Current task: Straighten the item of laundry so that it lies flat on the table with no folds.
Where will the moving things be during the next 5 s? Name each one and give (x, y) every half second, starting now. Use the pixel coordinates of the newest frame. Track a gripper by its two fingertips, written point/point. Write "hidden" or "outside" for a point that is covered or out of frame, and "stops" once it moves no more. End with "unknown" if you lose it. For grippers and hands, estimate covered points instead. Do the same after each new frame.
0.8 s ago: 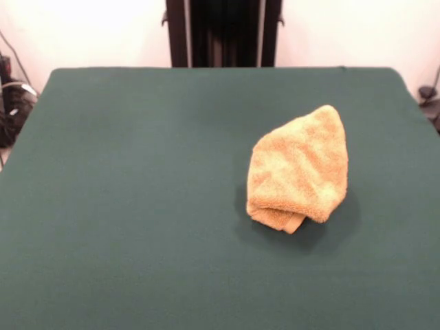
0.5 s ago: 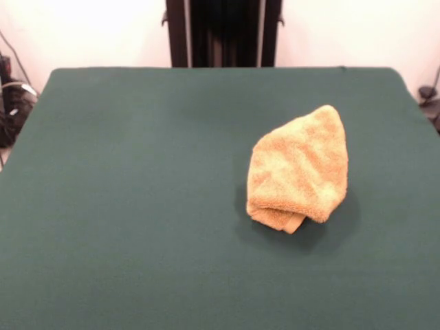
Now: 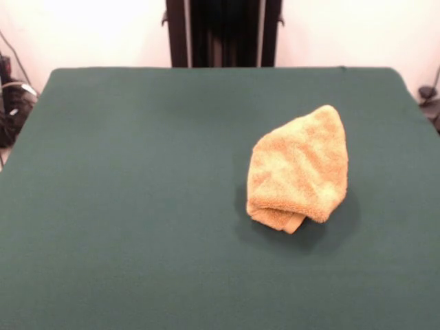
gripper: outside outside outside outside outside (124, 33)/(103, 33) (149, 59)/(129, 60) (174, 65)/(154, 67) (188, 61)/(166, 62) (229, 68)/(207, 70) (278, 88)/(254, 91)

